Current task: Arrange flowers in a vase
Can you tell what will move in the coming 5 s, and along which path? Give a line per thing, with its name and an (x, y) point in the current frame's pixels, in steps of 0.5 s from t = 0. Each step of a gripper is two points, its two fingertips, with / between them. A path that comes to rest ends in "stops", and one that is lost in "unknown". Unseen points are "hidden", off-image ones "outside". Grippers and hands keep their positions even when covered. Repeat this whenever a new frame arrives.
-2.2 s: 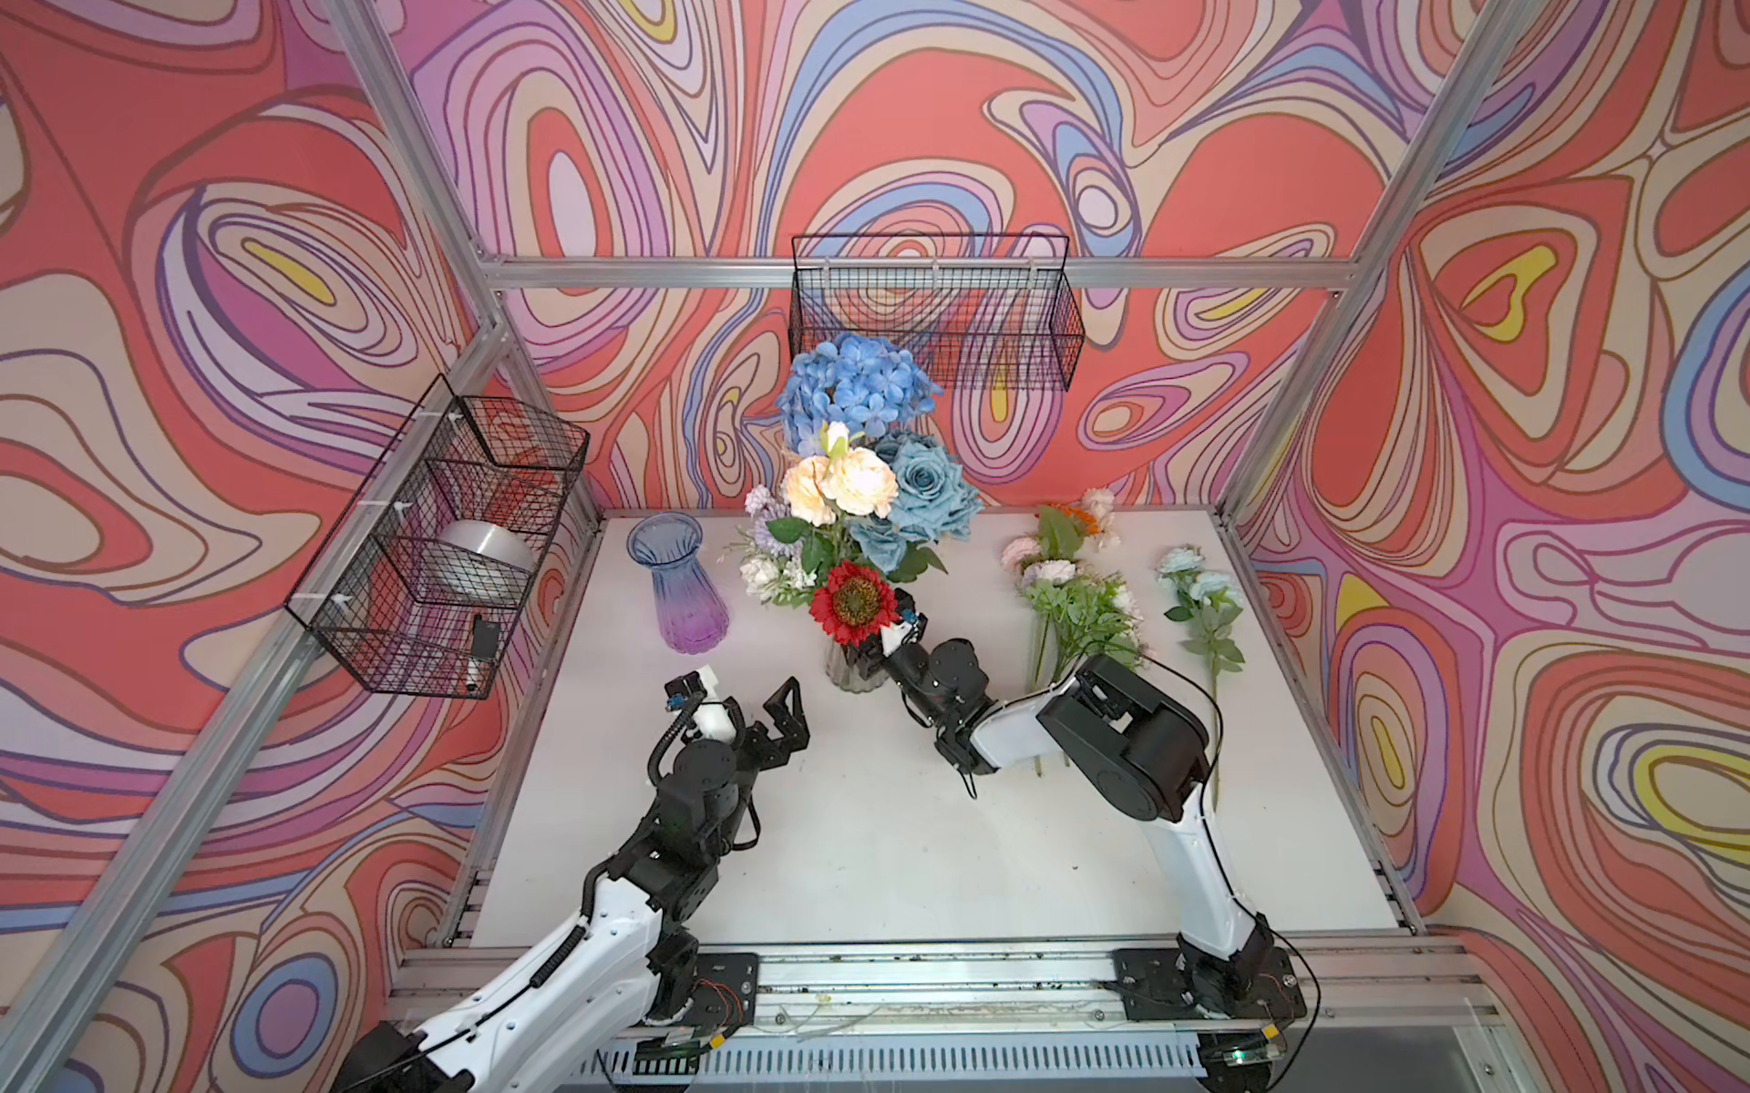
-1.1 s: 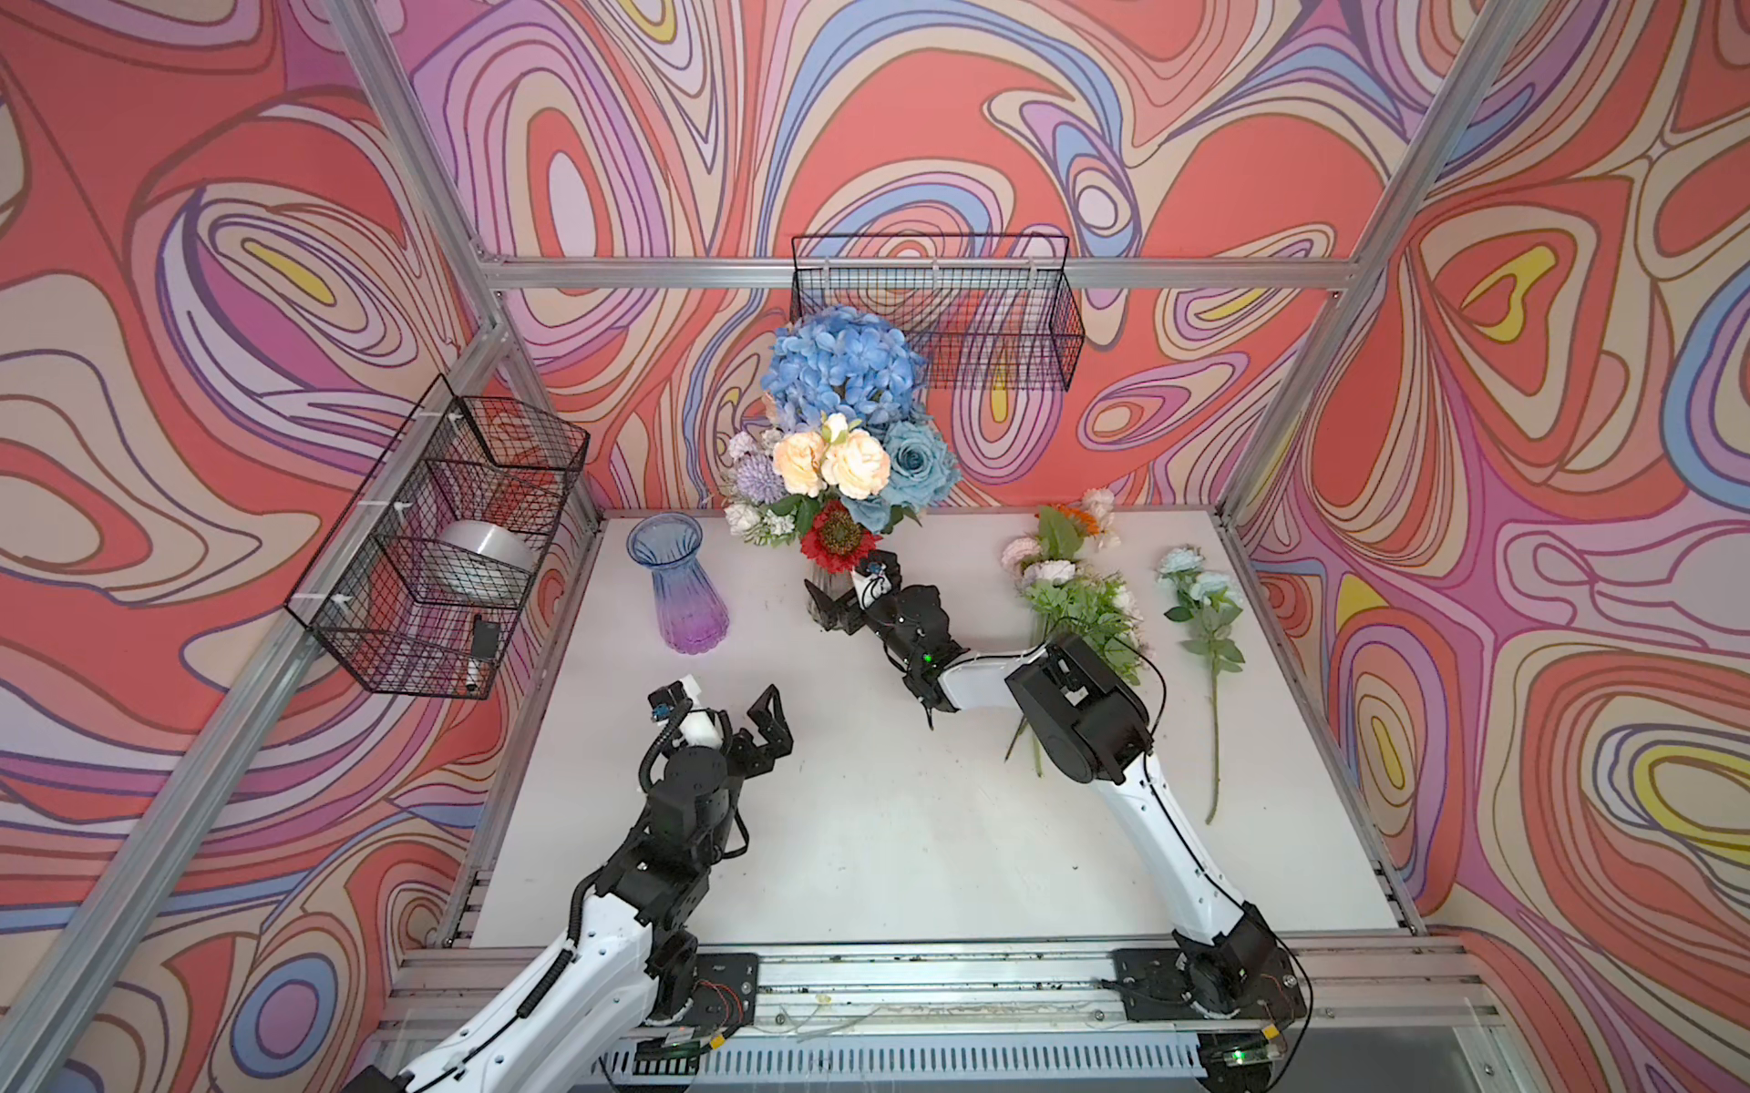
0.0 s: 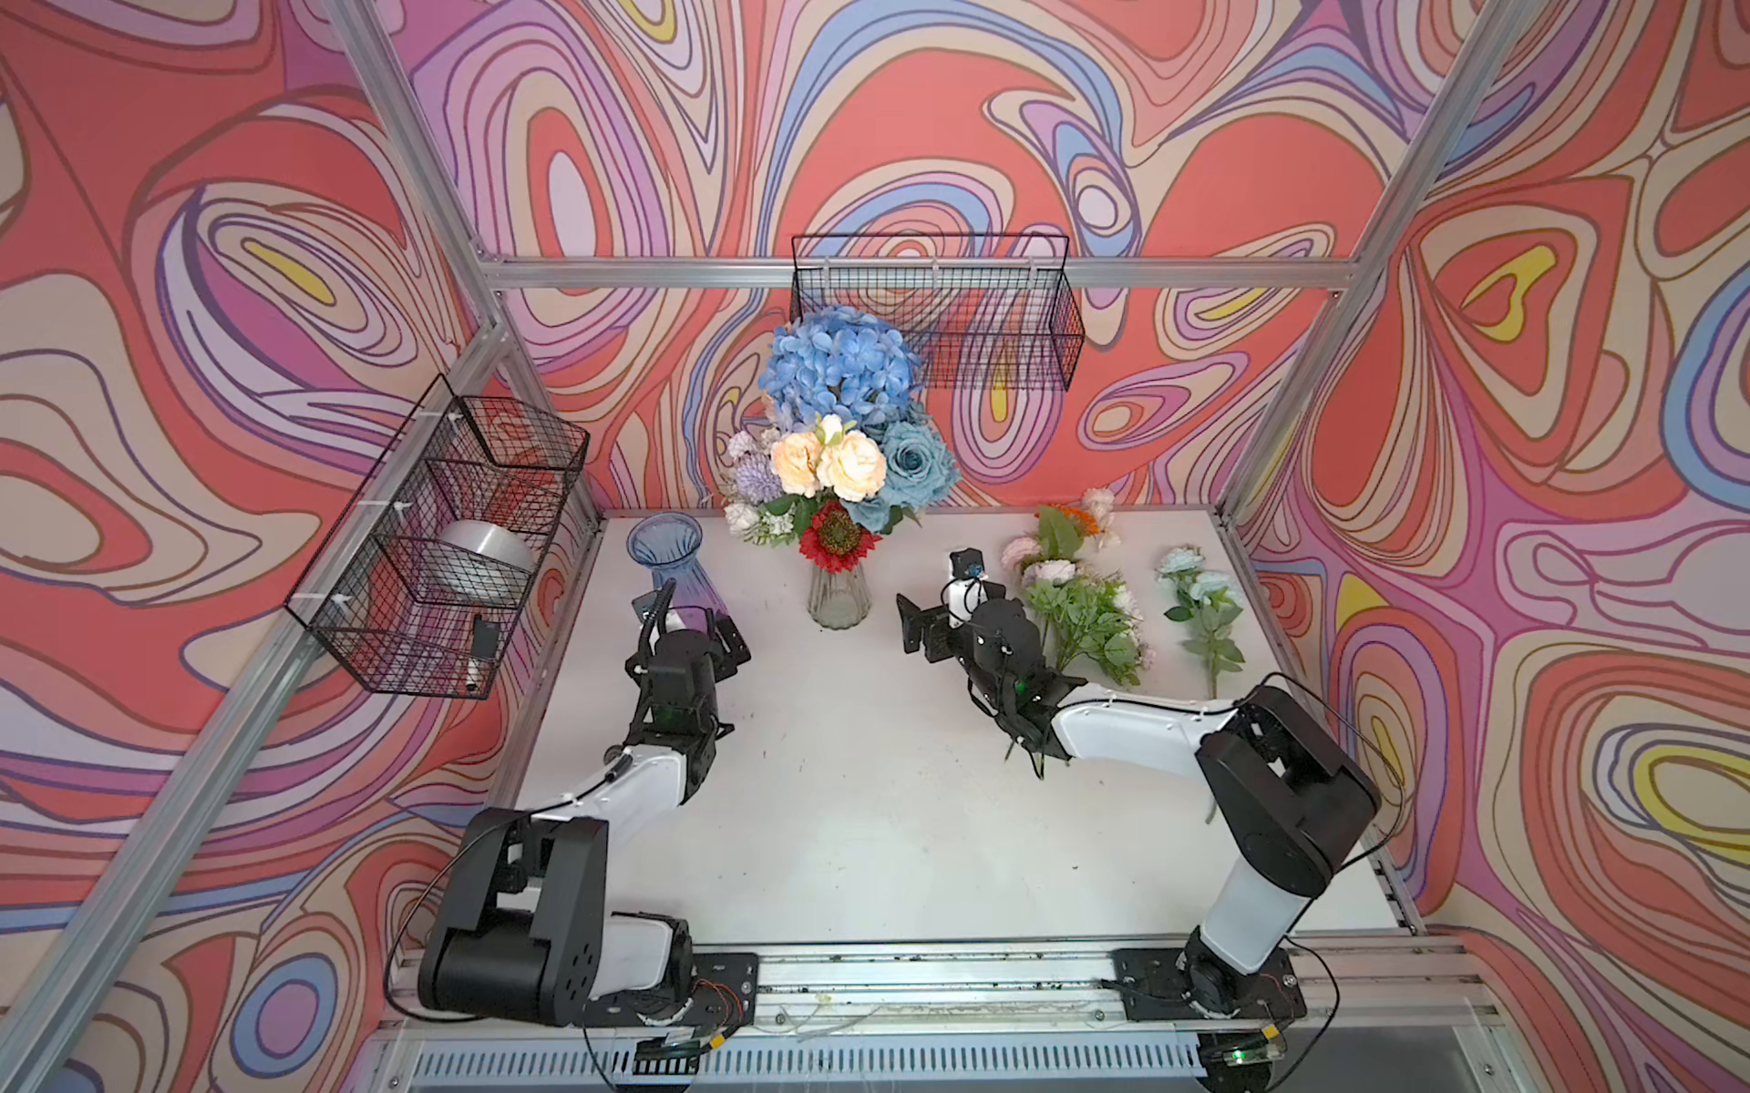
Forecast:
blue-purple glass vase: (681, 585) (681, 585) (686, 574) (692, 568) (695, 582) (758, 650) (830, 689) (860, 703) (866, 716) (862, 726) (850, 732)
robot's left gripper: (657, 641)/(721, 614) (639, 582)/(704, 557) (653, 562)/(714, 544) (659, 549)/(698, 540) (657, 563)/(701, 552) (729, 620)/(777, 618) (812, 659)/(861, 667) (834, 668)/(899, 681) (841, 678)/(910, 694) (830, 684)/(899, 704) (824, 668)/(893, 689)
robot's right gripper: (899, 597)/(961, 581) (910, 610)/(972, 593) (915, 601)/(978, 585) (916, 601)/(980, 583) (920, 601)/(985, 583) (942, 590)/(1010, 575) (979, 593)/(1048, 584) (1040, 603)/(1092, 610) (1128, 621)/(1182, 641) (1203, 667)/(1254, 691) (1208, 692)/(1227, 702)

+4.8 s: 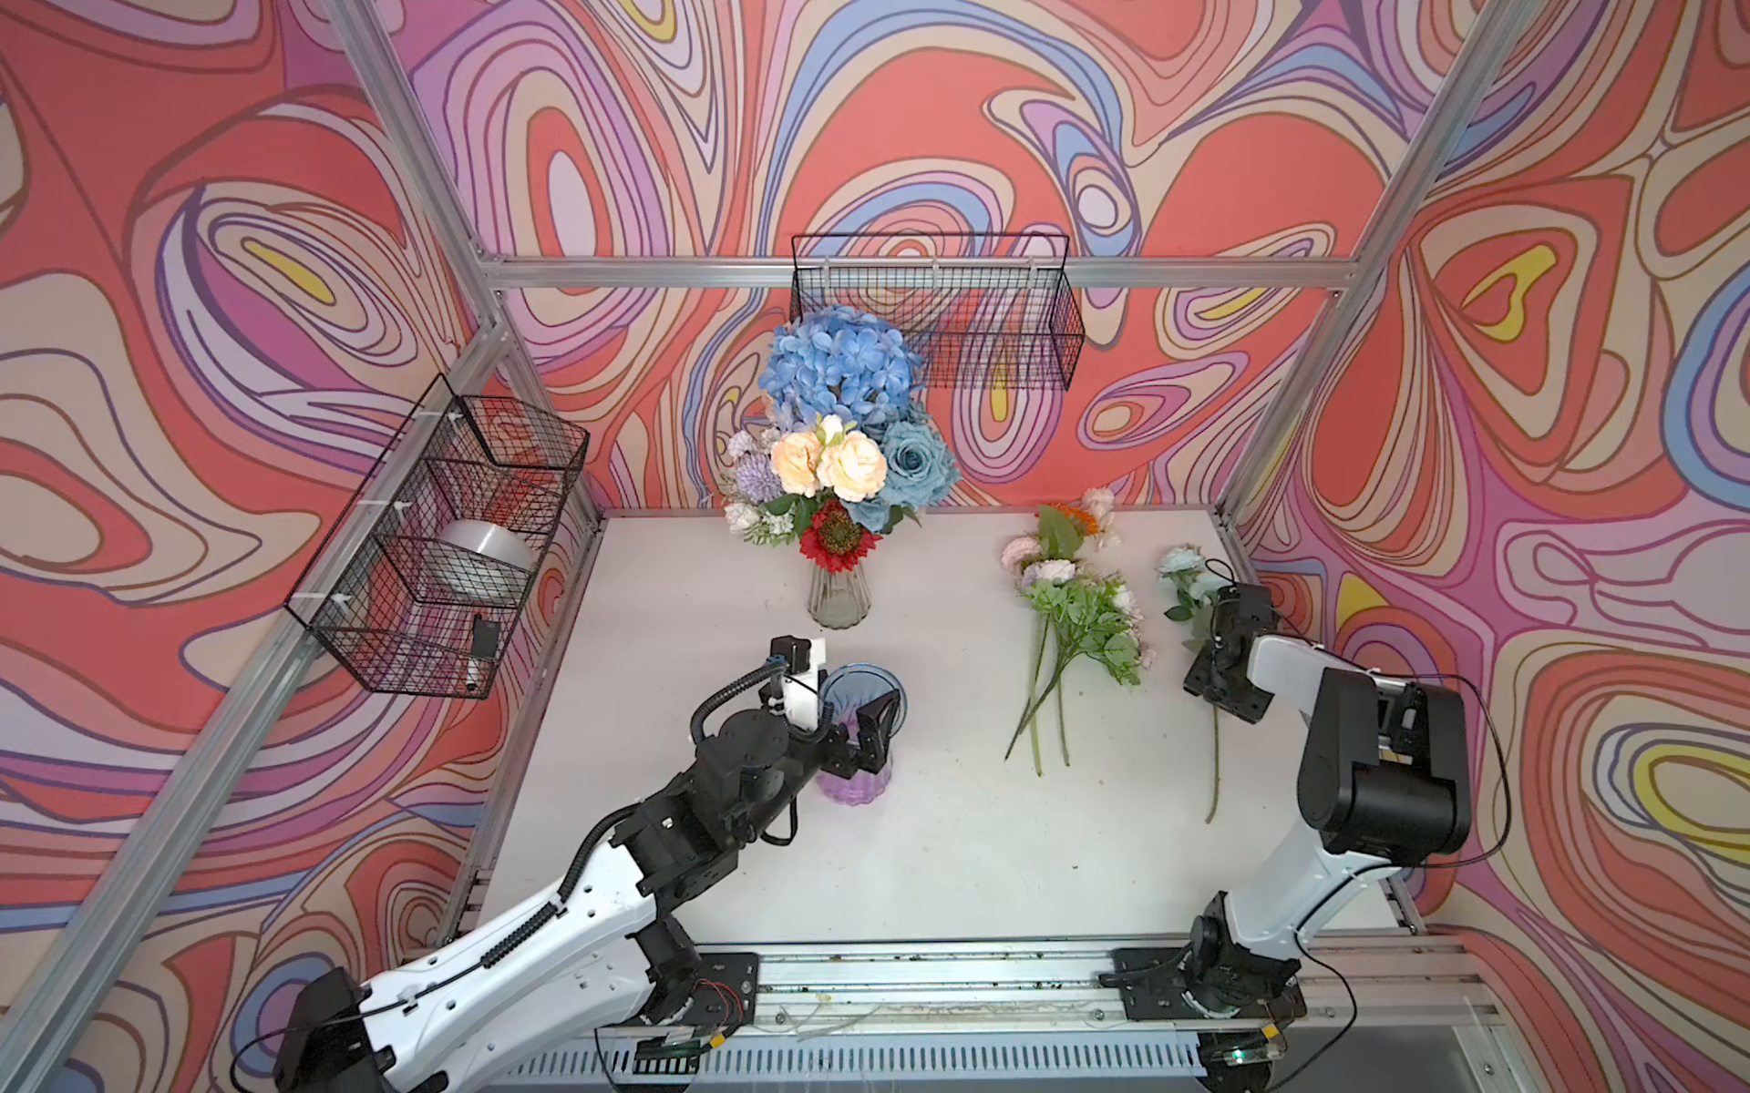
pale blue flower stem: (1203, 639) (1208, 634) (1215, 589) (1153, 471) (1001, 355) (835, 403) (783, 485) (757, 568) (770, 593) (779, 612) (776, 612)
robot's left gripper: (830, 674)/(899, 695) (808, 653)/(875, 668) (770, 630)/(836, 630) (727, 666)/(774, 636) (736, 683)/(776, 649) (731, 687)/(774, 656) (718, 686)/(764, 659) (740, 681)/(784, 667) (761, 676)/(803, 672) (792, 664)/(835, 665) (795, 651)/(839, 653)
robot's right gripper: (1205, 689)/(1241, 706) (1206, 690)/(1209, 691) (1199, 661)/(1202, 662) (1142, 558)/(1144, 559) (983, 500)/(985, 499) (825, 541)/(827, 538) (794, 601)/(795, 598) (811, 655)/(812, 653) (822, 671)/(830, 660) (849, 686)/(865, 664) (927, 634)/(962, 620)

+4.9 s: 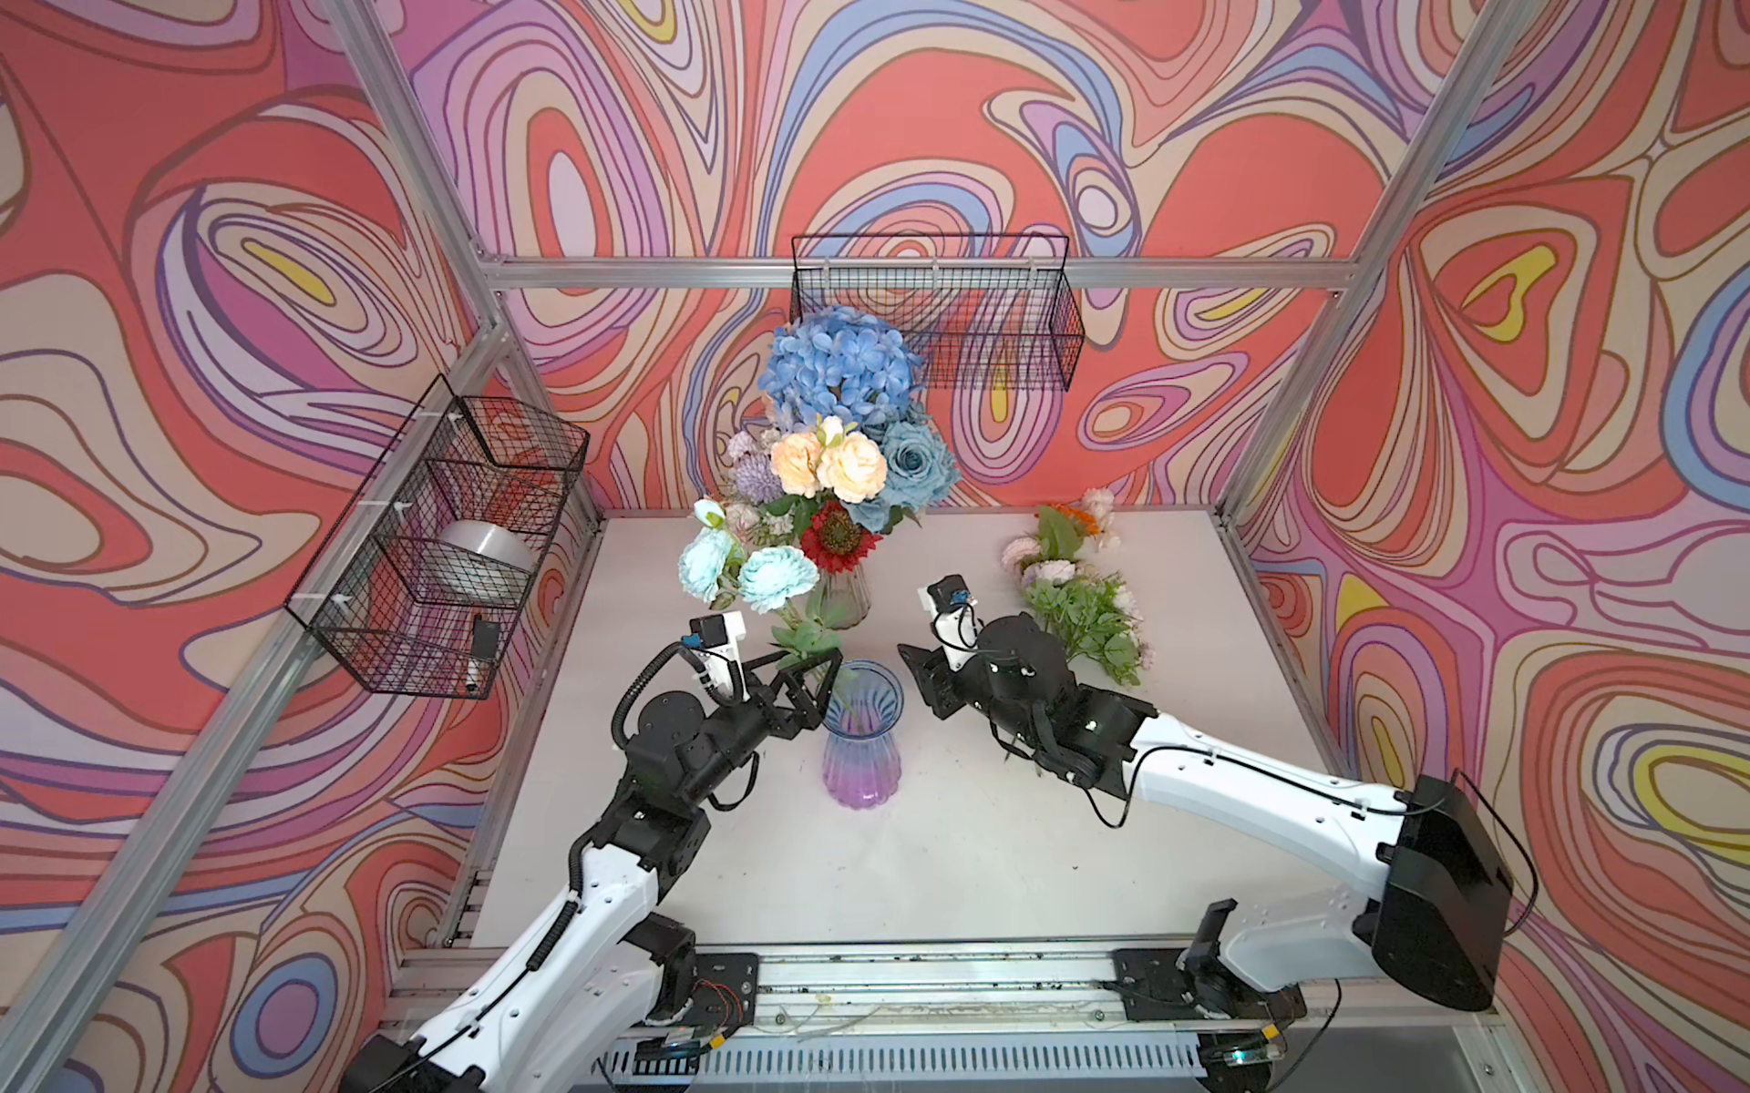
leafy pink and lilac flower bunch: (1077, 637) (1077, 637) (1076, 635) (1075, 634) (1075, 627) (1083, 608) (1084, 553) (1028, 500) (882, 564) (813, 622) (809, 638)
robot's left gripper: (796, 652)/(839, 654) (791, 648)/(836, 652) (793, 650)/(839, 652) (791, 649)/(837, 651) (791, 648)/(837, 651) (788, 647)/(834, 650) (790, 648)/(836, 650) (787, 649)/(834, 651) (771, 659)/(822, 660) (768, 687)/(822, 691) (786, 690)/(836, 703)
robot's right gripper: (900, 647)/(932, 628) (1028, 635)/(1065, 637) (1036, 676)/(1069, 686) (1046, 674)/(1057, 680) (1054, 676)/(1060, 679) (1067, 661)/(1071, 663) (1077, 614)/(1081, 615) (1007, 569)/(1011, 568) (872, 615)/(875, 610) (822, 672)/(824, 666) (833, 690)/(835, 685)

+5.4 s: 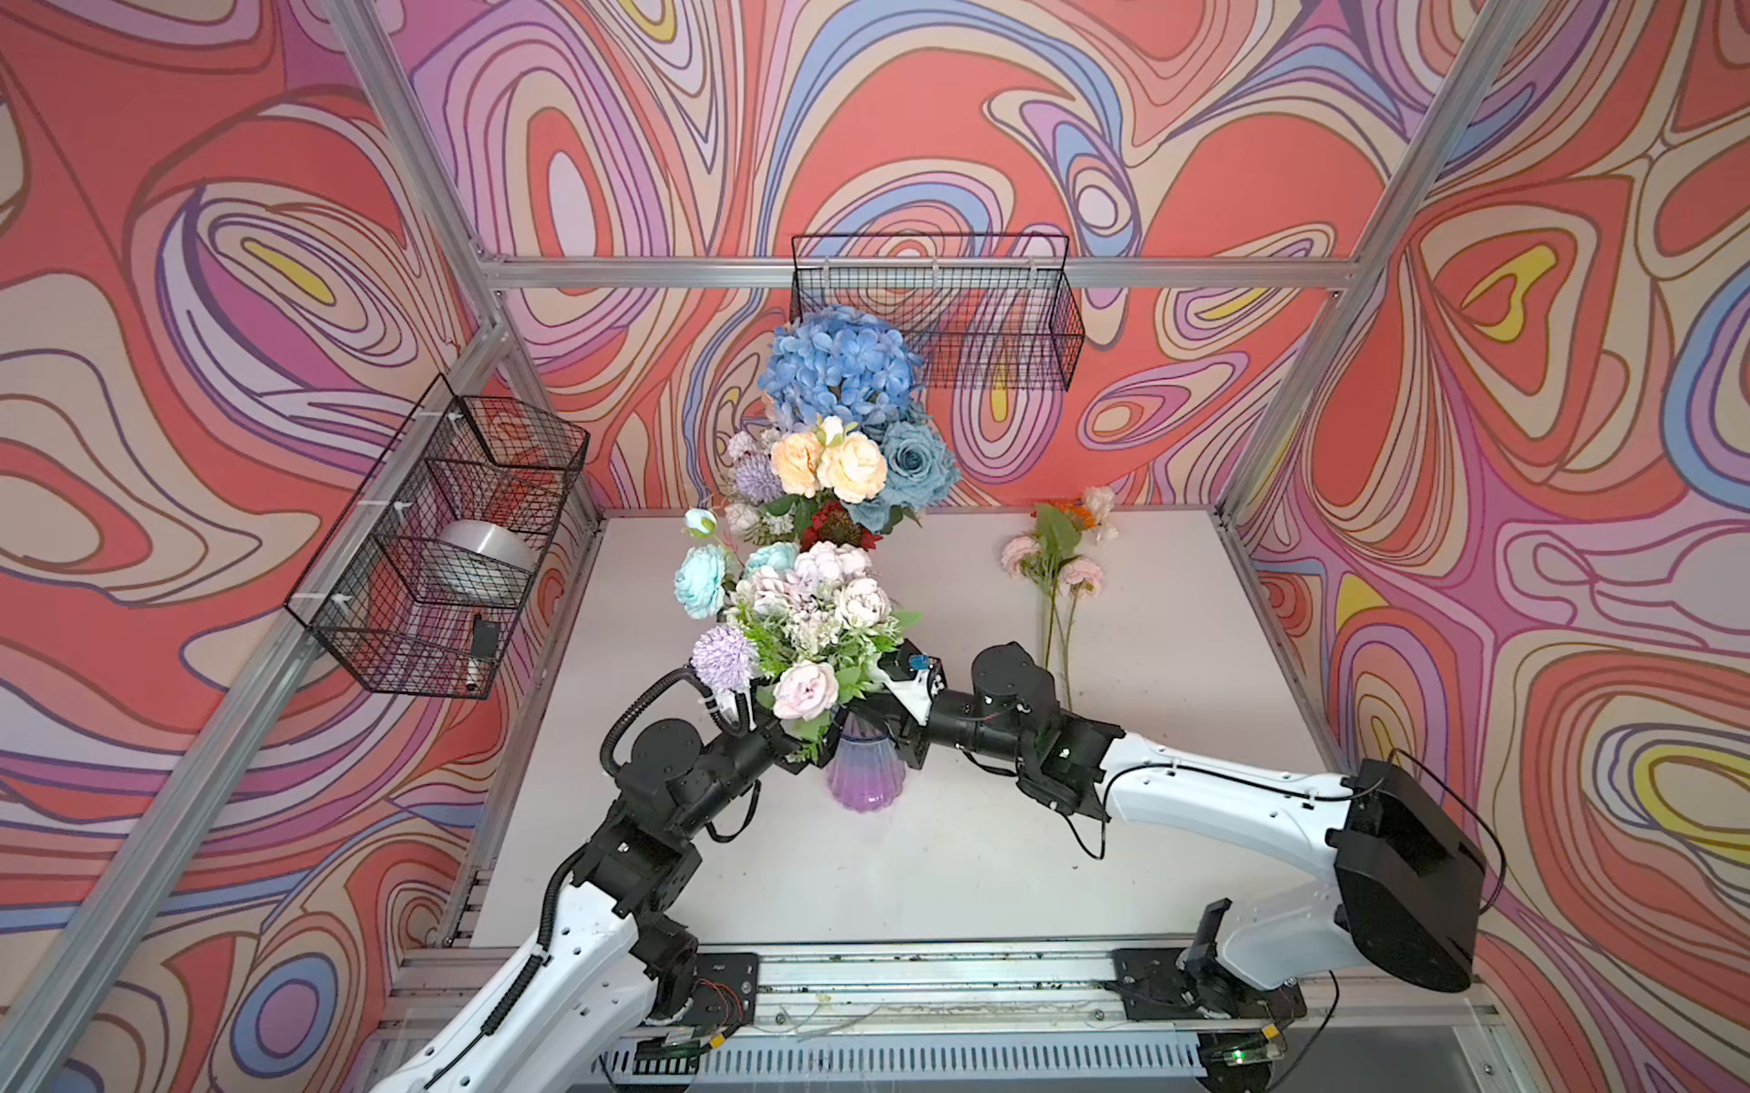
white flower stem: (1072, 593) (1072, 593) (1072, 593) (1072, 593) (1072, 593) (1072, 593) (1074, 577) (1079, 551) (1083, 525) (1089, 443) (1096, 459)
orange sunflower: (1058, 571) (1058, 571) (1058, 571) (1058, 571) (1058, 571) (1058, 571) (1063, 553) (1072, 524) (1080, 495) (1096, 432) (1108, 468)
robot's right gripper: (840, 701)/(845, 690) (850, 713)/(862, 686) (903, 676)/(924, 650) (1010, 638)/(1038, 634) (1023, 628)/(1047, 629) (1023, 631)/(1045, 633) (1035, 634)/(1043, 635) (1042, 631)/(1045, 632) (1055, 567)/(1057, 567) (1061, 532)/(1063, 532) (1036, 547)/(1039, 548)

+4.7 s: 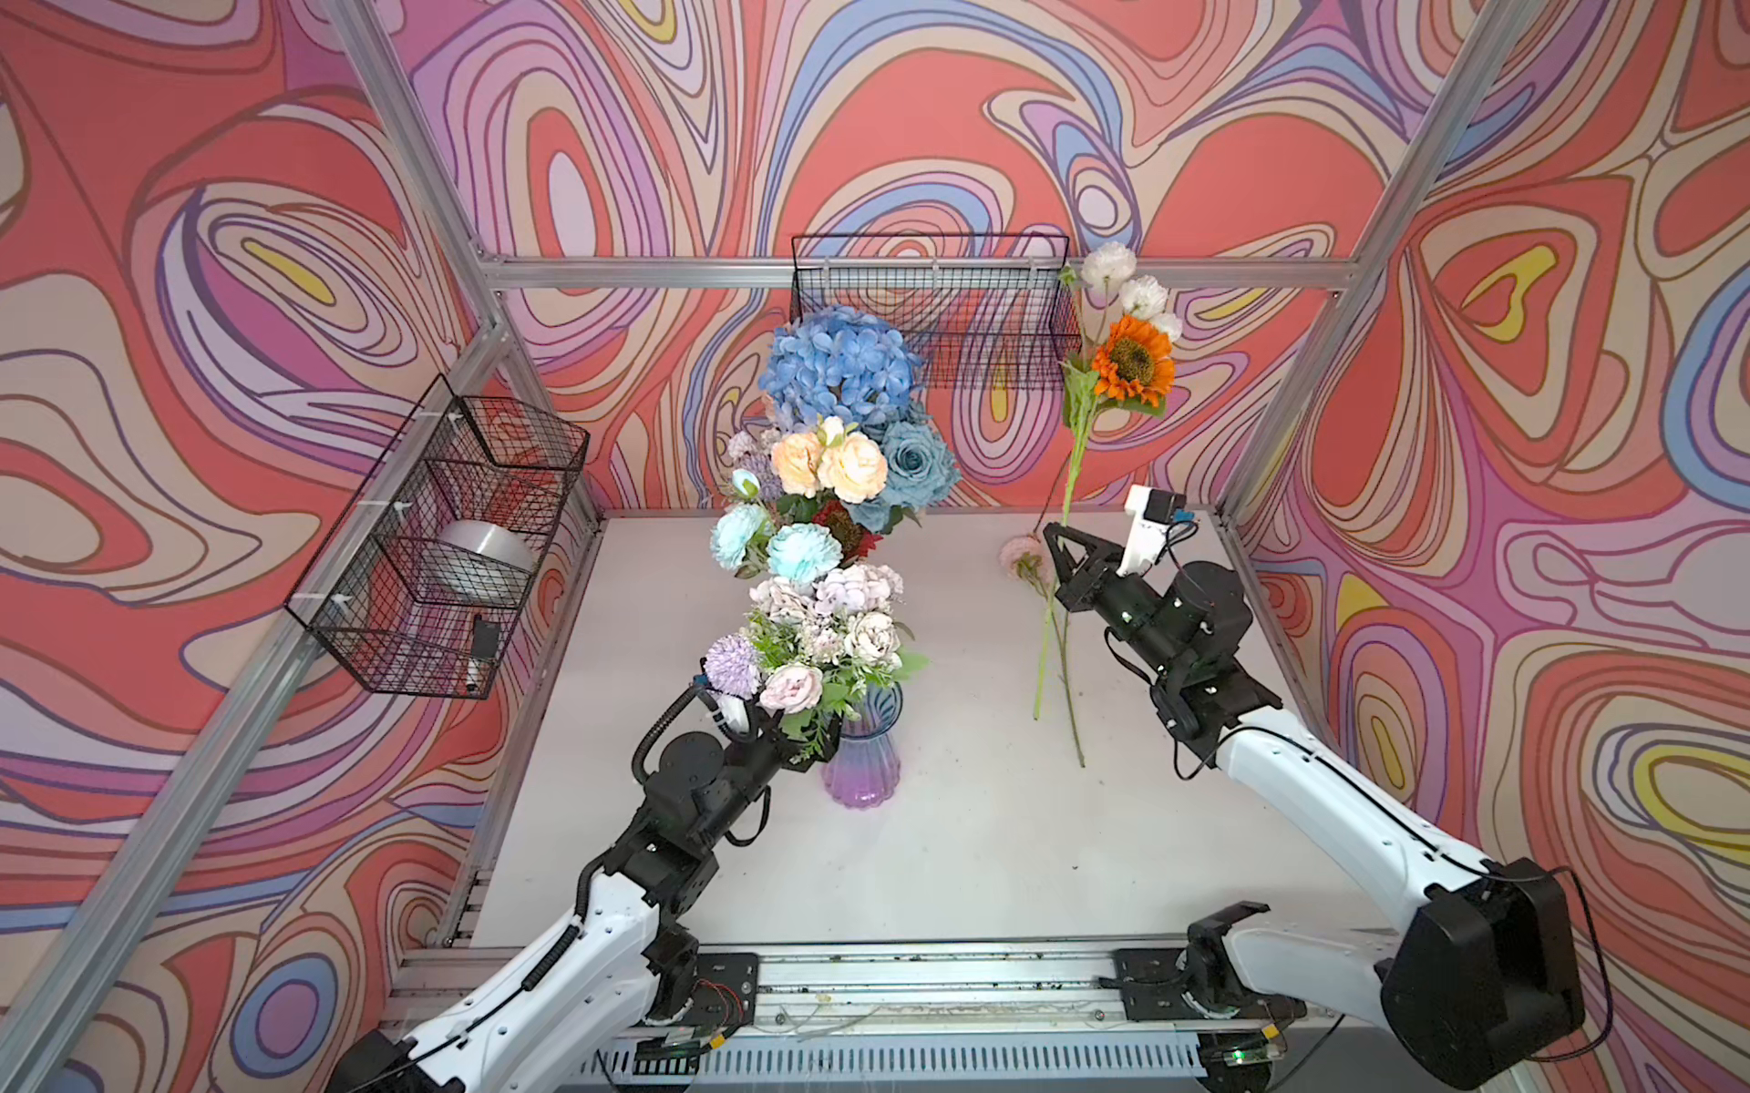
white flower stem: (1091, 410) (1099, 492) (1129, 546) (1157, 483) (1090, 377) (1057, 344) (1037, 331) (932, 415) (908, 492) (957, 541) (984, 557)
orange sunflower: (1102, 407) (1113, 508) (1123, 594) (1133, 606) stops
robot's right gripper: (1049, 527)/(1051, 527) (1051, 573)/(1054, 573) (1092, 612)/(1095, 614) (1100, 570)/(1102, 571) (1041, 503)/(1043, 502) (952, 530)/(953, 528) (945, 544)/(946, 542) (890, 593)/(891, 591) (876, 634)/(877, 632) (868, 660)/(881, 644) (885, 675)/(908, 652)

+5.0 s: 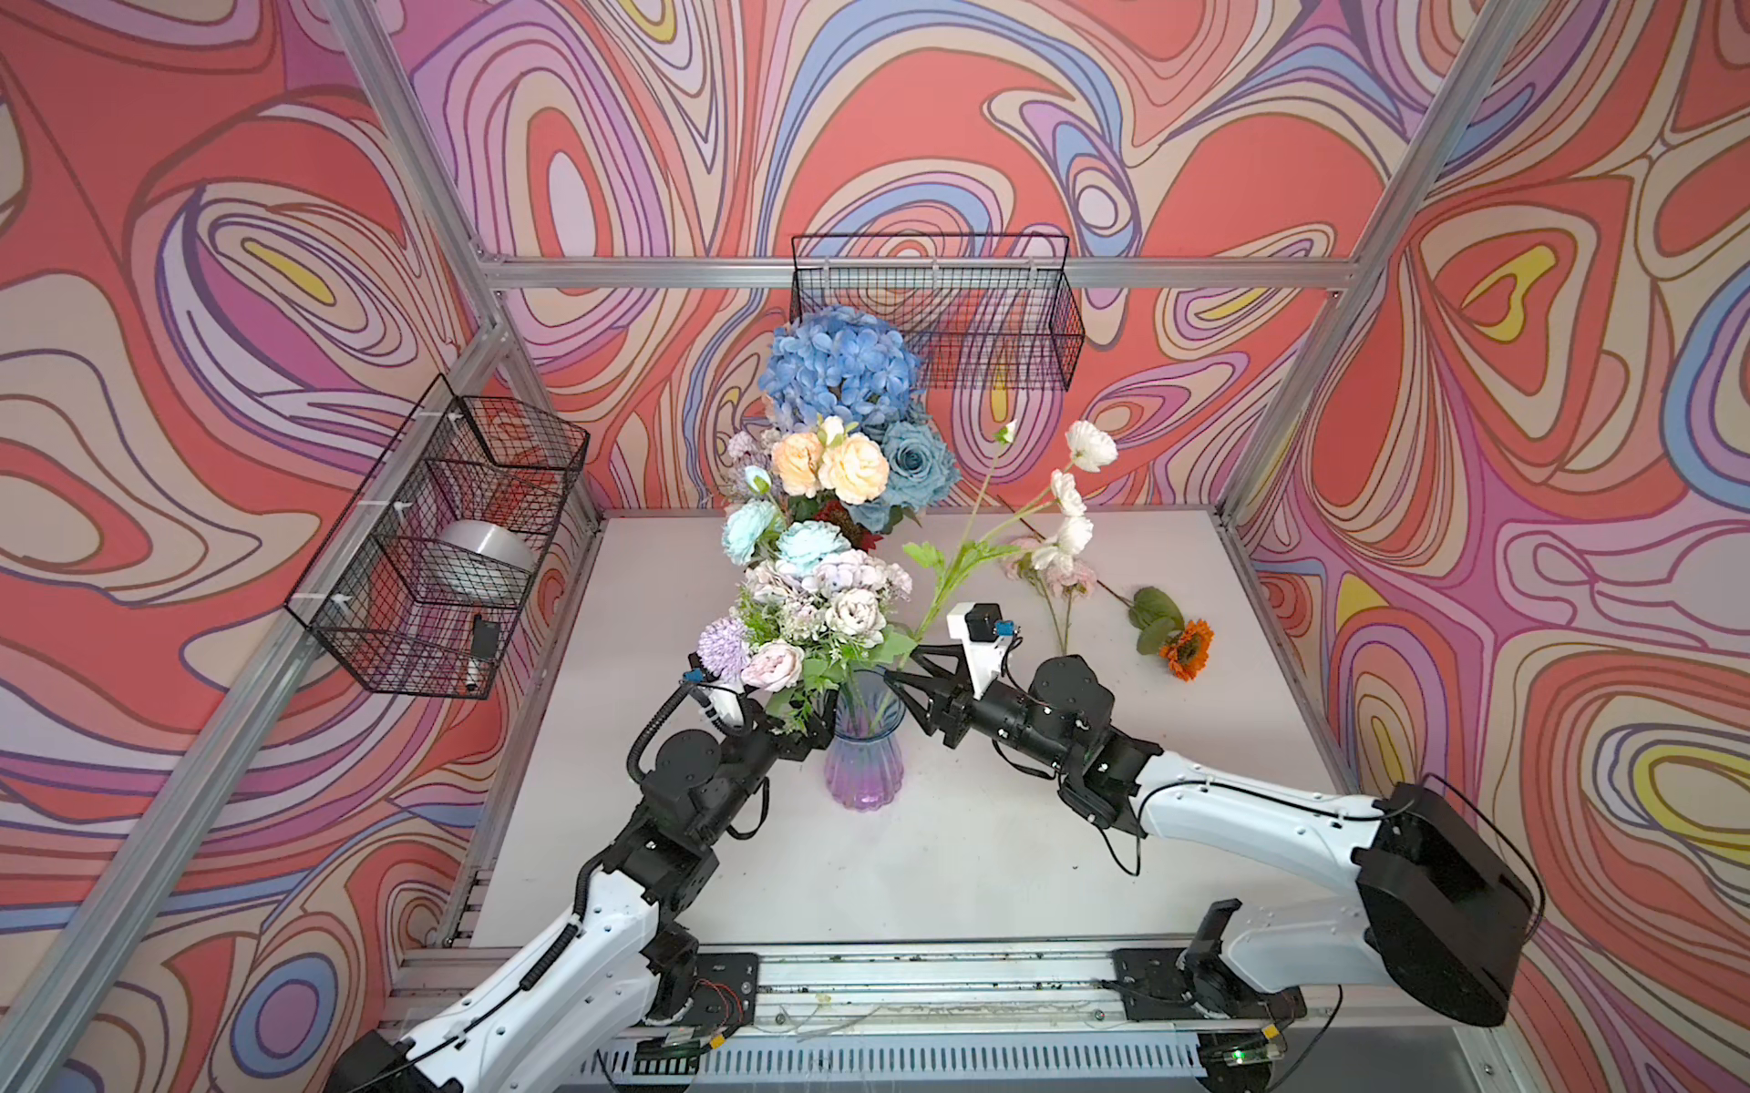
white flower stem: (984, 557) (951, 537) stops
pink flower stem: (1053, 620) (1053, 620) (1053, 620) (1053, 620) (1055, 620) (1071, 606) (1106, 548) (1142, 489) (1164, 430) (1058, 452) (947, 480)
robot's right gripper: (885, 675)/(908, 652) (931, 673)/(964, 655) (1030, 656)/(1068, 656) (1058, 638)/(1089, 642) (1050, 646)/(1067, 648) (1056, 646)/(1059, 647) (1067, 633)/(1070, 634) (1111, 565)/(1114, 566) (1113, 509)/(1115, 509) (930, 524)/(932, 522) (863, 544)/(864, 541)

